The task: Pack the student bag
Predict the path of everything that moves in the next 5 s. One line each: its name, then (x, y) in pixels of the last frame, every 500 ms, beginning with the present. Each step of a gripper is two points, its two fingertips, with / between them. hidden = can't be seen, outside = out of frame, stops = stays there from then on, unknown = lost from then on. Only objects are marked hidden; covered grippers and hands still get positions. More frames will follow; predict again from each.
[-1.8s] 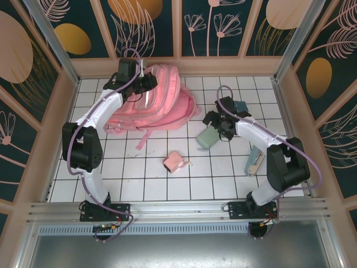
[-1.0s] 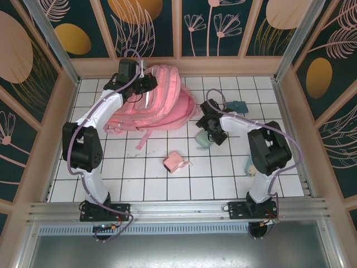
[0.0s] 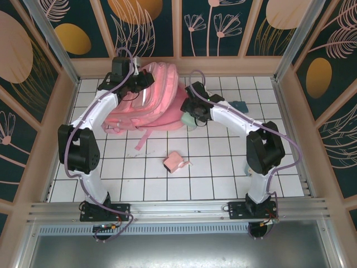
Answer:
mint green case: (191, 117) (180, 108) (175, 107) (170, 105) stops
dark blue wallet: (237, 107) (237, 107) (237, 107) (237, 107) (237, 107) (237, 107) (237, 107) (235, 104) (228, 101) (195, 96) (162, 117)
robot's right gripper: (187, 108)/(200, 114) (174, 100)/(185, 105) (161, 98)/(174, 103) (164, 97)/(180, 103) (196, 101)/(212, 110) (237, 107)/(246, 117) (235, 105)/(243, 113) (237, 105)/(239, 107) (235, 104)/(236, 104) (201, 93)/(201, 94) (163, 116)/(163, 116)

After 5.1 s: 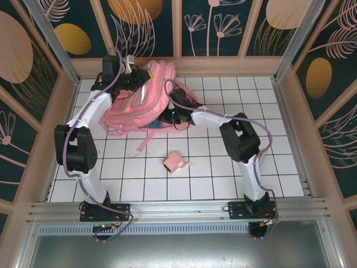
dark blue wallet: (155, 122) (155, 122) (154, 122) (154, 122) (151, 123) (151, 123) (151, 123) (150, 124) (150, 124) (150, 124) (147, 125)
pink pencil sharpener: (175, 162) (175, 162) (175, 162) (175, 162) (175, 162) hidden (188, 110) (185, 104) (183, 107) (185, 108) (180, 108)
robot's right gripper: (160, 118)/(160, 118) (158, 118)/(165, 120) (166, 123)/(182, 124) (164, 159)/(181, 151) (167, 168)/(183, 157) (171, 158)/(185, 151) (183, 103)/(198, 104) (178, 102)/(190, 107) (177, 105)/(193, 110) (179, 104)/(195, 107) (171, 105)/(183, 107)

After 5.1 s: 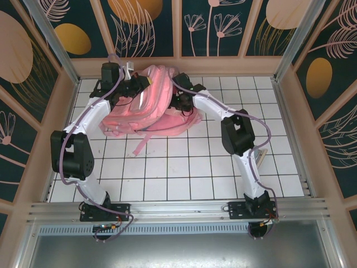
light blue stapler: (255, 161) (255, 161) (255, 161) (255, 161) (255, 161) (252, 156) (240, 145) (199, 114) (172, 111) (168, 111) (165, 109)
robot's right gripper: (168, 106)/(180, 108) (176, 106)/(193, 108) (195, 105)/(214, 110) (244, 133)/(256, 143) (262, 153)/(266, 159) (258, 158)/(259, 160) (249, 142)/(250, 143) (203, 109)/(204, 110) (171, 108)/(172, 108) (174, 111)/(175, 111) (166, 108)/(173, 110)

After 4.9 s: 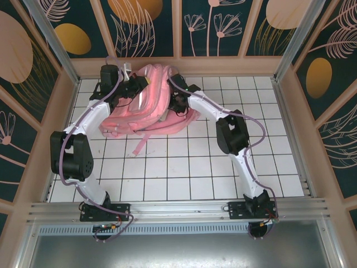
robot's left gripper: (149, 82)/(149, 82) (149, 83)/(149, 83) (149, 83)/(149, 83) (151, 85)/(151, 85) (158, 91)/(161, 88) (140, 90)/(146, 84) (115, 128)/(120, 122) (121, 133)/(125, 126) (123, 130)/(127, 123) (122, 133)/(126, 126) (127, 130)/(129, 127)
robot's right gripper: (166, 107)/(172, 109) (168, 104)/(176, 107) (186, 101)/(193, 104) (183, 98)/(186, 100) (180, 98)/(186, 101) (195, 95)/(201, 98) (165, 115)/(171, 115) (156, 123)/(162, 122) (155, 118)/(166, 116) (159, 109)/(176, 108) (147, 116)/(164, 111)

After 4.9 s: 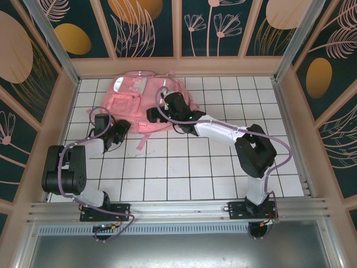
pink backpack: (147, 103) (147, 102) (147, 102) (147, 102) (147, 102) (146, 102) (142, 104) (140, 104) (139, 104) (134, 107) (128, 109)
robot's left gripper: (126, 132)/(129, 126) (127, 125)/(127, 125) (127, 124)/(127, 123) (127, 123)/(127, 123) (127, 123)/(127, 123) (127, 123)/(127, 123) (117, 126)/(117, 126) (110, 128)/(114, 120) (144, 131)/(147, 123) (157, 133)/(159, 125) (145, 133)/(145, 133)
robot's right gripper: (150, 112)/(168, 109) (146, 124)/(157, 120) (143, 137)/(148, 135) (140, 135)/(145, 132) (142, 133)/(142, 133) (161, 134)/(162, 134) (185, 127)/(185, 127) (178, 127)/(178, 127) (177, 130)/(178, 130) stops

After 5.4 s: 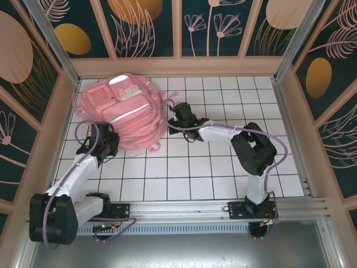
pink backpack: (123, 112) (119, 113) (119, 113) (119, 113) (120, 109) (122, 105) (123, 103) (123, 103) (125, 108) (126, 112) (127, 113)
robot's left gripper: (115, 139)/(116, 139) (101, 145)/(104, 137) (98, 138)/(103, 129) (101, 149)/(106, 141) (104, 145)/(109, 138) (97, 134)/(104, 128) (117, 93)/(125, 89) (136, 94)/(145, 93) (140, 98)/(140, 98) (142, 101)/(142, 101) (144, 105)/(144, 105)
robot's right gripper: (172, 123)/(172, 123) (166, 123)/(166, 123) (157, 101)/(165, 101) (147, 106)/(153, 107) (157, 114)/(157, 114) (169, 123)/(169, 123) (168, 120)/(173, 120) (170, 119)/(176, 120) (168, 119)/(174, 120) (145, 132)/(151, 129) (140, 138)/(146, 135)

